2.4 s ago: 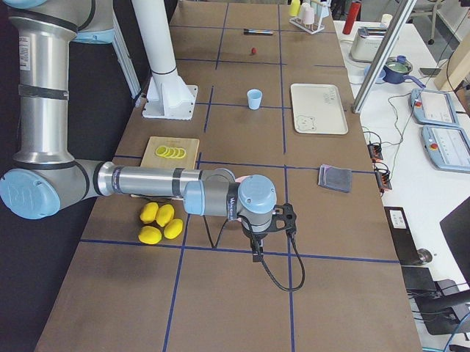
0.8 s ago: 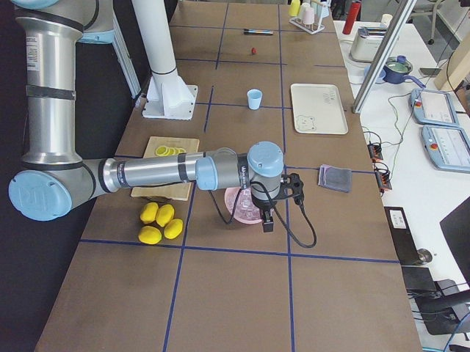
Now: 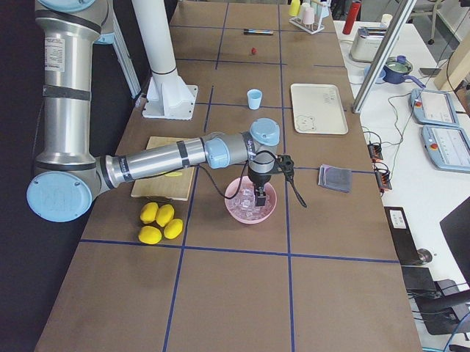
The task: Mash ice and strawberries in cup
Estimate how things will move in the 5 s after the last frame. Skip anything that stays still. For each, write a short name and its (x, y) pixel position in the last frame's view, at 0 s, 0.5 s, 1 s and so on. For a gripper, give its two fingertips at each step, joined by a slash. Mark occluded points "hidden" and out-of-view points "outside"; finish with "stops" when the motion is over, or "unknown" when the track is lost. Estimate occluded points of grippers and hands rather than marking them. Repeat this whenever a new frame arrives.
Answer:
clear ice cube: (250, 208) (250, 208) (250, 208) (250, 208) (250, 208) (250, 208) (250, 206) (250, 193) (250, 181) (265, 146) (268, 124)
robot's right gripper: (256, 186)/(258, 205) (249, 192)/(252, 207) (248, 199)/(252, 212) (247, 197)/(251, 210) (245, 197)/(249, 209) (244, 198)/(247, 210) (244, 201)/(246, 209) (242, 203)/(243, 207) (246, 181)/(247, 186) (264, 145)/(265, 149) (265, 108)/(266, 112)

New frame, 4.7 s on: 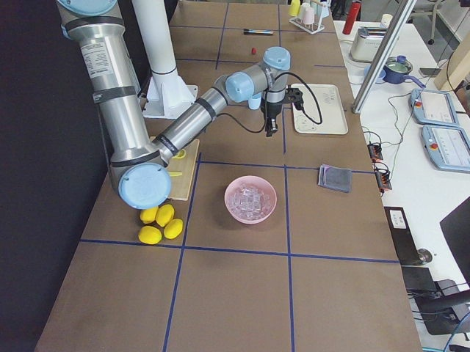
clear ice cube: (271, 133) (266, 120) (262, 106) (257, 92) hidden hidden hidden hidden hidden hidden hidden
robot's right gripper: (267, 132)/(269, 136) (262, 99)/(262, 103) (255, 88)/(256, 91) (255, 90)/(256, 92) (255, 90)/(256, 93) (255, 87)/(257, 94) (255, 85)/(257, 94) (257, 79)/(260, 89) (263, 77)/(264, 89) (258, 113)/(261, 128) (248, 150)/(248, 168)

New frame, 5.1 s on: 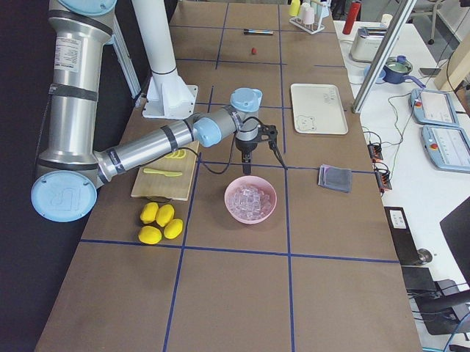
clear ice cube: (248, 197) (248, 197) (248, 197) (248, 197) (248, 197) (248, 196) (249, 193) (256, 170) (262, 141) (266, 100) (262, 97)
robot's right gripper: (247, 154)/(248, 173) (248, 172)/(246, 191) (246, 178)/(244, 196) (246, 180)/(244, 198) (247, 182)/(246, 199) (248, 185)/(247, 199) (248, 190)/(248, 194) (254, 177)/(254, 181) (264, 135)/(264, 139) (265, 99)/(265, 102) (262, 87)/(262, 90)

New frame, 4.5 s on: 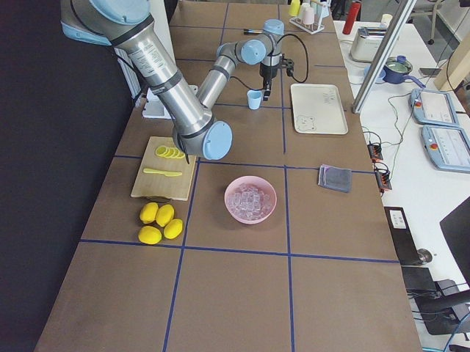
clear ice cube: (266, 99) (262, 97) (259, 94) (256, 92) (256, 92) hidden hidden hidden hidden hidden hidden
robot's right gripper: (265, 99)/(265, 102) (262, 87)/(262, 90) (256, 92)/(256, 94) (255, 91)/(255, 94) (255, 91)/(255, 94) (255, 88)/(255, 94) (255, 87)/(255, 93) (255, 81)/(255, 91) (265, 73)/(265, 85) (270, 103)/(271, 118) (261, 146)/(260, 165)

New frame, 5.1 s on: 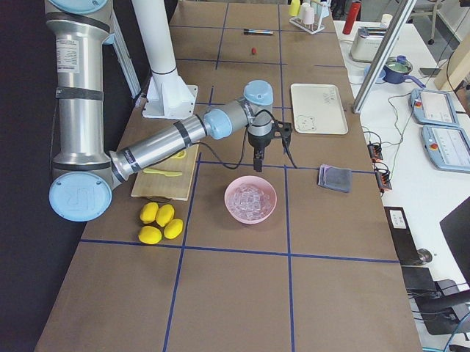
clear ice cube: (256, 202) (256, 202) (256, 202) (256, 202) (256, 202) (256, 202) (257, 202) (258, 200) (259, 185) (259, 153) (259, 121)
robot's right gripper: (261, 151)/(259, 170) (263, 174)/(260, 193) (258, 180)/(257, 198) (256, 185)/(255, 203) (256, 187)/(255, 203) (256, 189)/(256, 203) (256, 191)/(256, 204) (257, 192)/(257, 202) (259, 189)/(259, 193) (260, 158)/(260, 162) (260, 114)/(260, 118)

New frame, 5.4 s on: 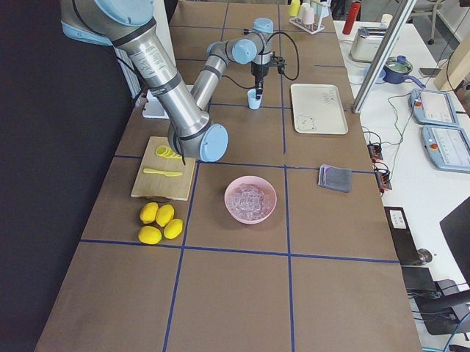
clear ice cube: (258, 98) (258, 93) (258, 88) (258, 88) (257, 90) (257, 91) hidden hidden hidden hidden hidden
robot's left gripper: outside outside outside outside outside outside outside outside (260, 12)/(259, 19) (261, 34)/(261, 40) (256, 43)/(256, 49)
robot's right gripper: (258, 97)/(258, 100) (259, 85)/(259, 88) (258, 85)/(258, 87) (257, 88)/(257, 90) (257, 89)/(257, 91) (257, 87)/(257, 92) (258, 82)/(257, 92) (263, 81)/(263, 92) (278, 95)/(279, 109) (288, 129)/(292, 146) (285, 150)/(289, 170)

